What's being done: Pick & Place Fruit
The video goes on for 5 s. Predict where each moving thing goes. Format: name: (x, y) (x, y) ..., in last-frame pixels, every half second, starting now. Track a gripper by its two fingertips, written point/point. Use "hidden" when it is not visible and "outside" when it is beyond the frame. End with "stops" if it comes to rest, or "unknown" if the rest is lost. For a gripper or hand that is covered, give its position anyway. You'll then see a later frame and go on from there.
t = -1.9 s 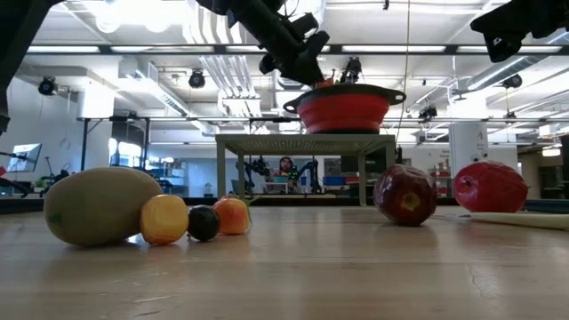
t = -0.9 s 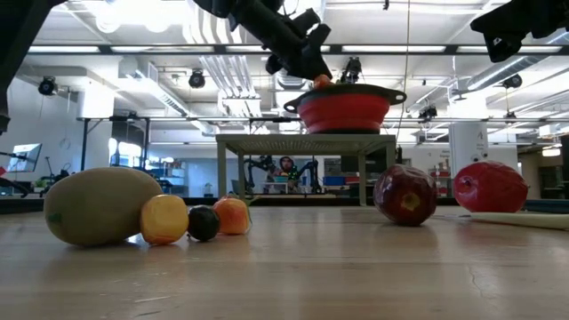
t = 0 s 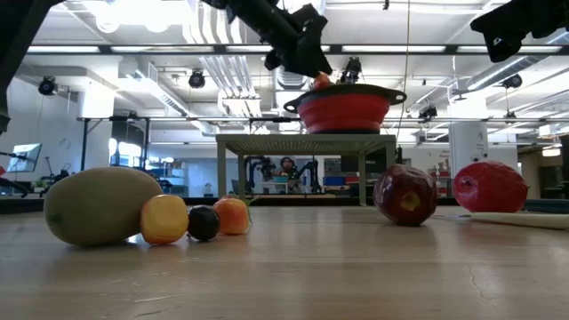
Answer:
red strawberry: (233, 209) (233, 209) (233, 209) (233, 209) (233, 209) (233, 209) (233, 209) (234, 209) (242, 202) (267, 162) (307, 108)
robot's left gripper: (318, 75)/(328, 72) (301, 59)/(308, 52) (272, 55)/(273, 48) (262, 115)/(258, 113) (260, 170)/(259, 173) (261, 185)/(261, 189) (256, 195)/(256, 199) (257, 196)/(257, 197) (258, 195)/(258, 195) (286, 143)/(286, 143) (310, 116)/(310, 116)

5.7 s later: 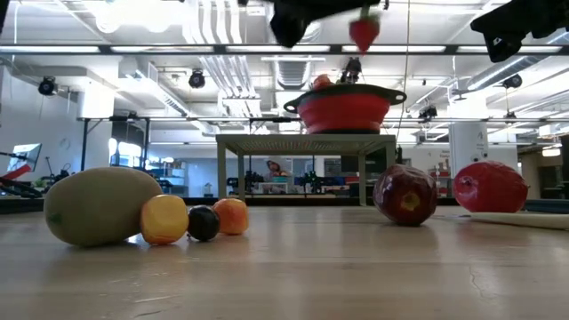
red strawberry: (364, 32) (352, 46) (341, 60) (334, 74) (333, 82) stops
robot's left gripper: (370, 3)/(370, 2) outside (345, 31)/(345, 30) (338, 58)/(338, 58) (336, 65)/(339, 62) (337, 51)/(344, 45) (344, 36)/(350, 28) (336, 21)/(339, 9) outside (257, 70)/(253, 54) (234, 150)/(231, 142)

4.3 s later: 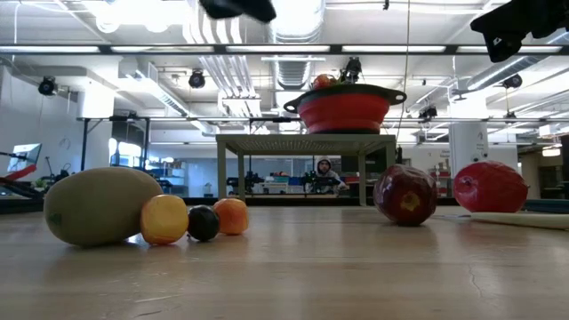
orange-red cherry: (230, 217) (230, 217) (230, 217) (230, 217) (230, 217) (229, 217) (228, 214) (255, 183) (327, 99) (370, 39) (351, 45)
yellow cherry: (164, 220) (164, 220) (164, 220) (164, 220) (164, 220) (155, 222) (142, 225) stops
black cherry: (203, 223) (203, 223) (203, 223) (203, 223) (203, 223) (197, 224) (191, 226) stops
robot's left gripper: (268, 23)/(262, 3) (236, 127)/(232, 117) (233, 170)/(234, 162) (227, 189)/(227, 184) (227, 203)/(229, 200) (229, 224)/(230, 225) (235, 221)/(235, 222) (256, 199)/(255, 196) (336, 116)/(341, 108) (386, 17)/(394, 8) (361, 32)/(368, 26)

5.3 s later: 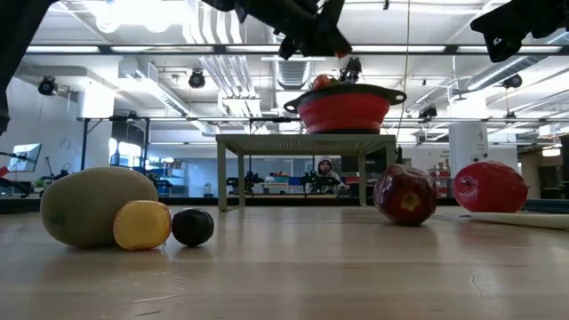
brown kiwi: (100, 207) (100, 207) (100, 207) (100, 207) (100, 207) (100, 207) (100, 207) (100, 207) (95, 207) (82, 206) (80, 206)
robot's left gripper: (341, 52)/(348, 49) (330, 64)/(338, 61) (331, 80)/(338, 78) (329, 76)/(340, 73) (319, 61)/(328, 57) (292, 51)/(293, 40) (255, 70)/(235, 53) (194, 157)/(161, 151) (171, 171)/(130, 163) (158, 226)/(111, 231) (161, 233)/(119, 240)

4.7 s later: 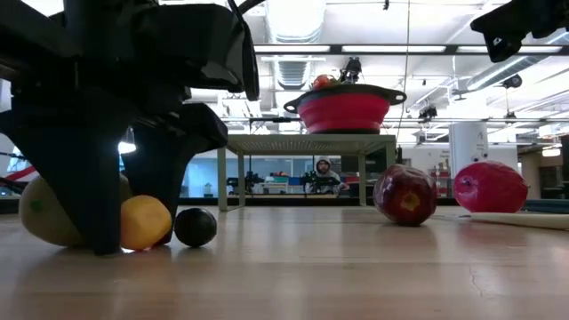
yellow cherry: (143, 222) (153, 216) (255, 127) (342, 54) (369, 37) (347, 55) (341, 71) hidden hidden hidden hidden
robot's left gripper: (160, 235)/(112, 244) (157, 234)/(128, 239) (221, 152)/(201, 150) (357, 58)/(360, 57) (371, 39)/(378, 38) (343, 59)/(349, 59) (340, 68)/(346, 70) (336, 67)/(344, 70) (334, 39)/(338, 41) (330, 17)/(324, 11) (268, 101)/(244, 104)

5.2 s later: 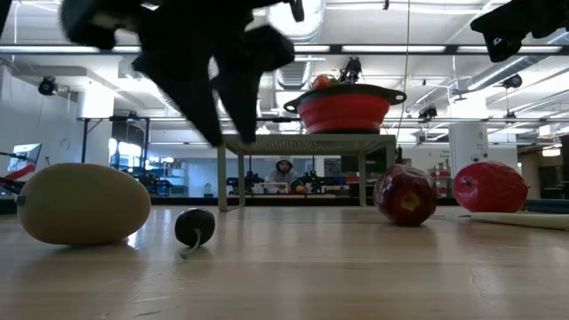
black cherry: (196, 228) (196, 228) (196, 228) (194, 228) (201, 229) (223, 229) (225, 229) (223, 229) (220, 229) (216, 229) (276, 186)
robot's left gripper: (247, 136)/(219, 140) (222, 178)/(185, 180) (218, 204)/(174, 211) (223, 225)/(178, 237) (214, 227)/(189, 232) (230, 198)/(218, 200) (231, 197)/(219, 199) (221, 196)/(180, 200) (232, 226)/(192, 238) (236, 231)/(204, 241) (237, 228)/(211, 236)

